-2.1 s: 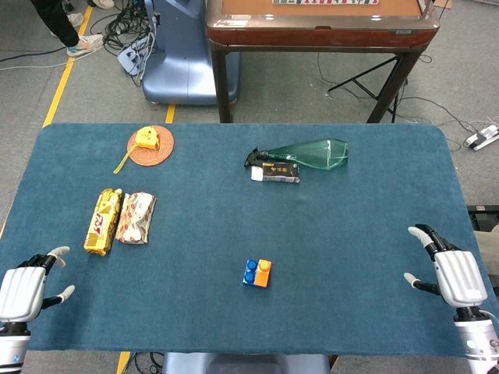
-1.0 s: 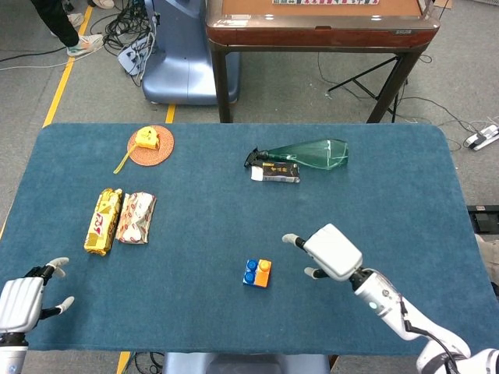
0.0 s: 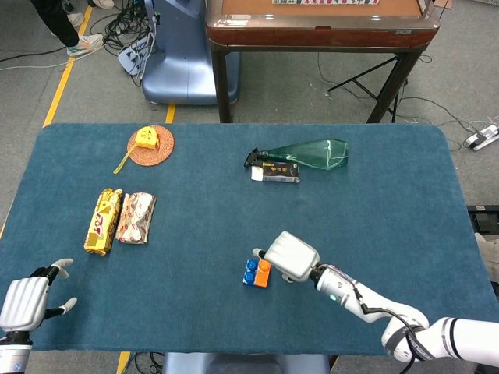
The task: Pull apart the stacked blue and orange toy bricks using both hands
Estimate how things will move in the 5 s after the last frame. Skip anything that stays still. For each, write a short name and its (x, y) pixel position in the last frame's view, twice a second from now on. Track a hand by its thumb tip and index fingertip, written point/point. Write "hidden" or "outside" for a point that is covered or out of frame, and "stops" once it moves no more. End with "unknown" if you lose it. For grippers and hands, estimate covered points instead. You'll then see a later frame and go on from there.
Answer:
blue toy brick: (255, 274) (255, 274) (256, 275) (257, 275) (255, 272) (248, 263) (237, 246) (232, 224) (226, 211) (215, 208) (204, 208)
orange toy brick: (263, 273) (263, 273) (264, 274) (266, 276) (264, 275) (258, 267) (249, 251) (244, 229) (236, 216) (223, 212) (212, 212)
left robot hand: (76, 299)/(73, 261) (77, 301)/(74, 262) (79, 302)/(75, 264) (80, 303)/(77, 264) (83, 302)/(79, 264) (94, 293)/(90, 254) (124, 273)/(118, 233) (159, 254)/(152, 209) (183, 237)/(172, 190) (193, 230)/(178, 182) (196, 227)/(178, 180)
right robot hand: (283, 277)/(253, 252) (278, 277)/(249, 255) (275, 278)/(248, 257) (274, 278)/(250, 259) (272, 278)/(249, 258) (266, 271)/(249, 252) (256, 256)/(248, 239) (248, 237)/(247, 218) (239, 225)/(240, 206) (225, 221)/(228, 202) (212, 221)/(217, 202)

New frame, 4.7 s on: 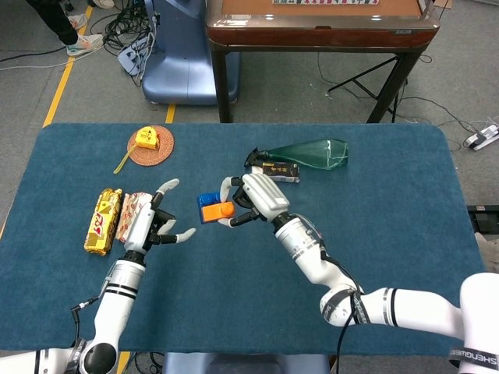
blue toy brick: (210, 207) (203, 208) (202, 210) (203, 213) (202, 214) (203, 215) (203, 218) (201, 230) (200, 243) (198, 260) (198, 266)
orange toy brick: (218, 211) (209, 212) (207, 213) (207, 214) (205, 215) (207, 214) (209, 213) (222, 213) (243, 213) (238, 185) (231, 178)
left robot hand: (195, 230)/(179, 181) (197, 226)/(179, 181) (198, 227)/(188, 192) (200, 229)/(192, 199) (201, 230)/(192, 200) (201, 230)/(192, 201) (201, 232)/(192, 204) (200, 243)/(192, 214) (197, 251)/(191, 213) (179, 250)/(173, 206) (124, 259)/(121, 209)
right robot hand: (219, 220)/(223, 201) (209, 221)/(215, 202) (207, 222)/(213, 203) (207, 223)/(211, 203) (205, 223)/(210, 205) (207, 223)/(212, 203) (208, 222)/(214, 203) (222, 222)/(227, 204) (244, 228)/(240, 197) (268, 231)/(256, 188) (318, 235)/(311, 201)

